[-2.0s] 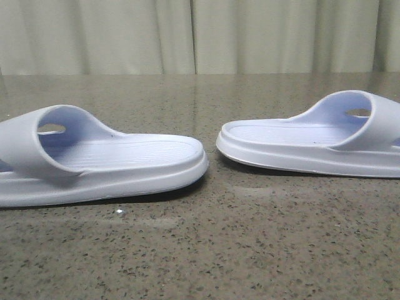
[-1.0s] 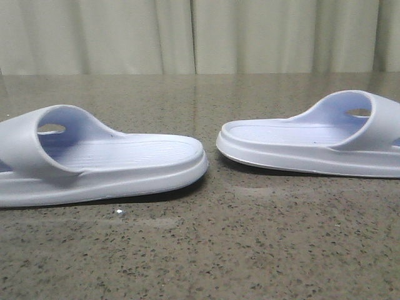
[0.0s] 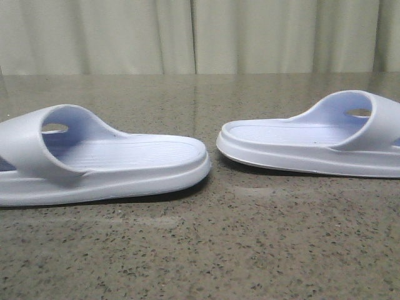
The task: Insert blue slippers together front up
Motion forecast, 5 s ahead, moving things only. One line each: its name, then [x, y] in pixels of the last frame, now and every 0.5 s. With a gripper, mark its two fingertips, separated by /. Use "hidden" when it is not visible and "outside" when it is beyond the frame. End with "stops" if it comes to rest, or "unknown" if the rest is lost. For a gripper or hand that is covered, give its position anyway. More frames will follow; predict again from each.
pale blue slipper: [89, 161] [91, 151] [94, 138] [100, 79] [110, 49] [110, 52] [110, 53] stops

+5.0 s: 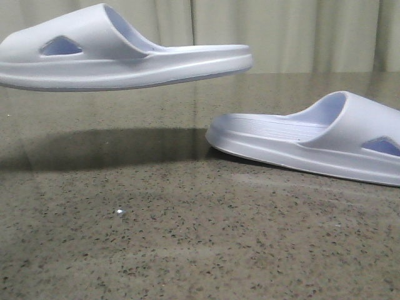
pale blue slipper: [109, 55] [109, 55] [115, 51] [121, 47] [126, 43] [130, 43] [146, 39] [166, 48] [169, 53] [166, 61] [162, 63]
pale blue slipper: [318, 139] [317, 121] hidden hidden hidden hidden [269, 2] [268, 5] [267, 8] [266, 14] [266, 23]
left gripper: outside outside outside outside [6, 41]/[1, 64] [7, 41]/[2, 64] [11, 33]/[4, 59] [18, 25]/[8, 55] [22, 17]/[10, 47] [29, 13]/[13, 43] [31, 9]/[13, 39]

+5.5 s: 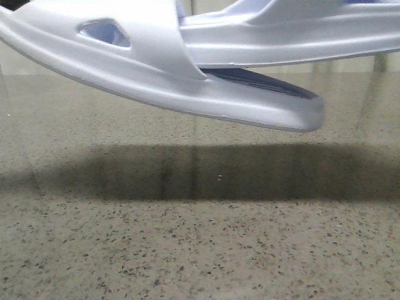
pale blue slipper: [159, 61] [154, 58] [143, 61] [130, 72] [124, 75] [117, 78] [125, 72] [150, 31] [165, 27] [164, 54] [154, 109]
pale blue slipper: [266, 30] [258, 29] [244, 32] [221, 40] [209, 49] [196, 57] [204, 52] [236, 12] [265, 3] [265, 26] [236, 83]
left gripper: [30, 5]/[12, 34] [28, 1]/[10, 29] [27, 2]/[9, 29] [23, 4]/[6, 31] [22, 3]/[5, 30] [21, 2]/[3, 29] [22, 0]/[8, 27] [37, 0]/[24, 19] [39, 0]/[25, 21] [43, 20]/[27, 45] [59, 79]/[41, 104]
right gripper: outside outside [365, 0]/[379, 17] [334, 4]/[353, 24] [317, 15]/[335, 34] [301, 27]/[317, 44] [280, 6]/[320, 54] [295, 0]/[327, 15] outside outside outside

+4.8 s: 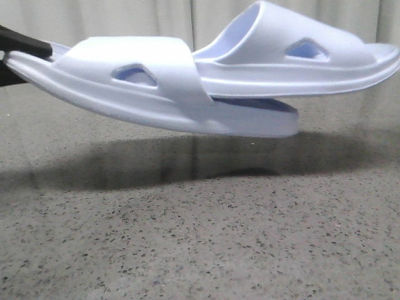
pale blue slipper: [152, 89] [156, 122] [159, 130] [159, 136] [159, 141] stops
pale blue slipper: [241, 62] [234, 96] [233, 104] stops
left gripper: [51, 51]/[34, 79] [66, 95]/[46, 120] [72, 101]/[50, 130] [62, 83]/[37, 123] [52, 64]/[25, 116] outside outside outside outside outside outside

